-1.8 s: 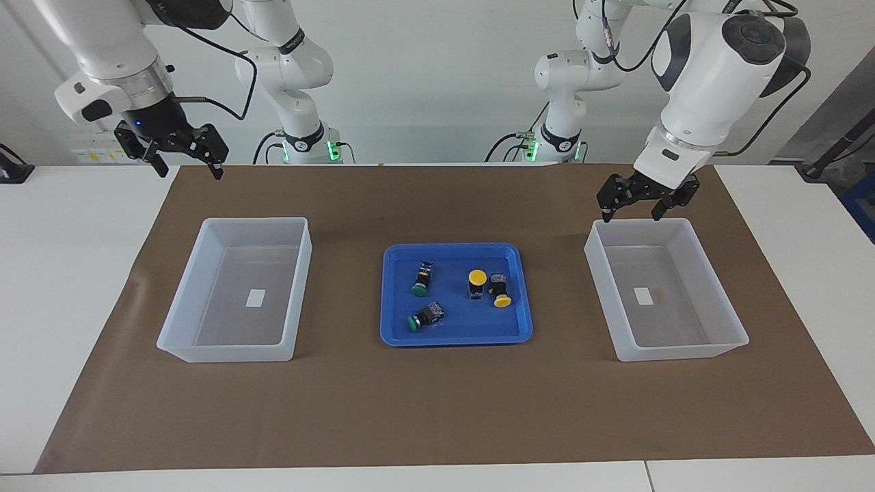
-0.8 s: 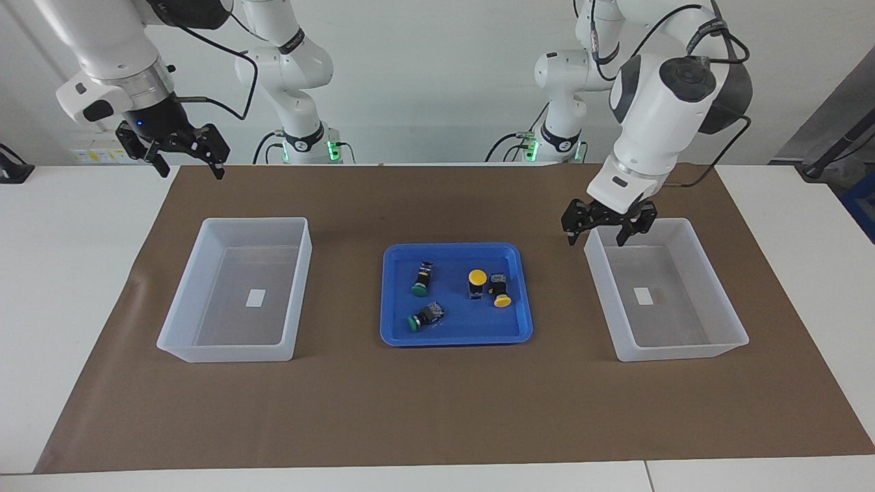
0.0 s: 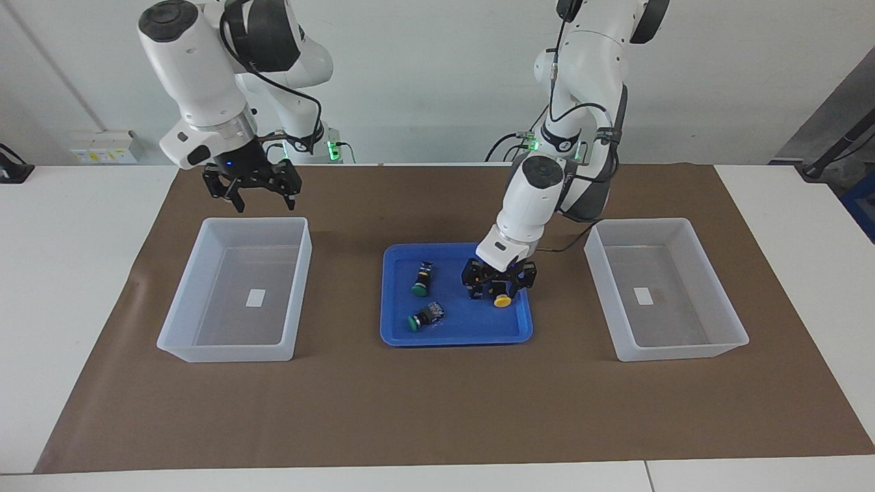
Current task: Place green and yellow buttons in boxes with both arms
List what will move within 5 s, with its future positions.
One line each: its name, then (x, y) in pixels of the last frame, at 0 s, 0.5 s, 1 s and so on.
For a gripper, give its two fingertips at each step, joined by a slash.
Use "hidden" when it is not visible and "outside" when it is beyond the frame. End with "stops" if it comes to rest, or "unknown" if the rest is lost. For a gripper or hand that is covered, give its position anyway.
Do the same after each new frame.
yellow button: (477, 283) (477, 284) (479, 283) (482, 281) (502, 282) (604, 293) (678, 305) (668, 314) (660, 314) stops
green button: (422, 279) (422, 279) (422, 279) (422, 279) (423, 279) (423, 279) (423, 273) (400, 255) (307, 261) (244, 283) (237, 305)
robot's left gripper: (474, 296)/(511, 297) (464, 292)/(500, 293) (468, 291)/(491, 291) (475, 290)/(488, 290) (532, 288)/(546, 286) (645, 297)/(659, 296) (670, 313)/(685, 313) (666, 320)/(680, 320) (654, 321)/(673, 321) (652, 312)/(692, 312) (616, 295)/(660, 297)
robot's right gripper: (242, 209)/(288, 207) (336, 246)/(378, 250) (360, 259)/(398, 264) (374, 256)/(411, 261) (398, 268)/(433, 273) (410, 280)/(443, 285) (421, 278)/(433, 280) (402, 252)/(414, 255) (294, 264)/(308, 265) (231, 296)/(245, 294) (222, 313)/(255, 309)

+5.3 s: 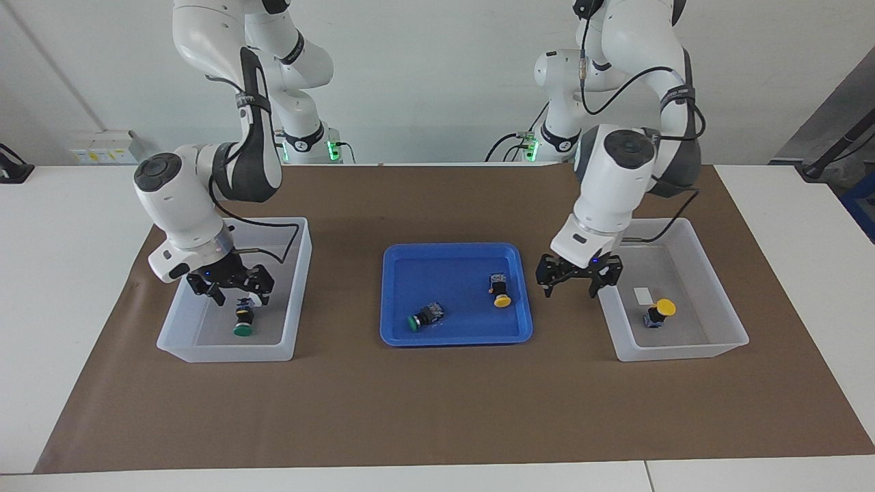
yellow button: (500, 291) (500, 291) (500, 291) (503, 291) (546, 294) (645, 299) (654, 301) (694, 301) (683, 309) stops
green button: (425, 316) (425, 316) (425, 316) (425, 316) (425, 316) (425, 316) (425, 315) (415, 305) (286, 251) (242, 260) (259, 275)
robot's left gripper: (554, 295)/(595, 295) (500, 295)/(529, 294) (491, 296)/(515, 296) (496, 298)/(509, 298) (551, 299)/(565, 297) (653, 302)/(668, 300) (693, 299)/(707, 297) (682, 311)/(695, 309) (678, 313)/(692, 312) (676, 312)/(698, 310) (681, 289)/(707, 288)
robot's right gripper: (224, 303)/(265, 302) (284, 284)/(321, 292) (349, 288)/(381, 302) (406, 299)/(435, 316) (406, 303)/(434, 320) (417, 308)/(436, 319) (421, 309)/(433, 316) (395, 271)/(409, 278) (266, 244)/(284, 243) (240, 264)/(256, 260) (251, 275)/(269, 272)

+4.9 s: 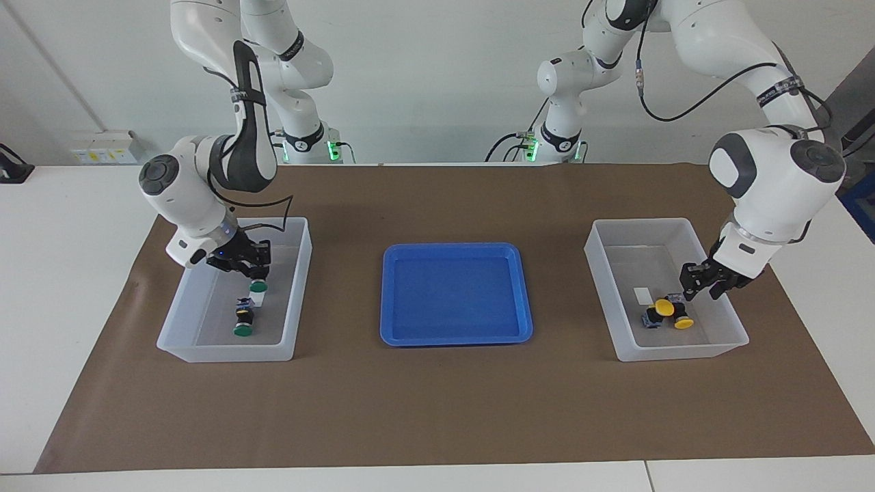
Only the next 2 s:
robot's left gripper: (686, 293)/(711, 292) (622, 262)/(649, 263) (635, 212)/(665, 212) (662, 211)/(695, 211) (647, 205)/(693, 205)
robot's right gripper: (251, 275)/(268, 271) (221, 274)/(261, 271) (184, 233)/(230, 235) (161, 166)/(211, 167) (163, 163)/(213, 165)

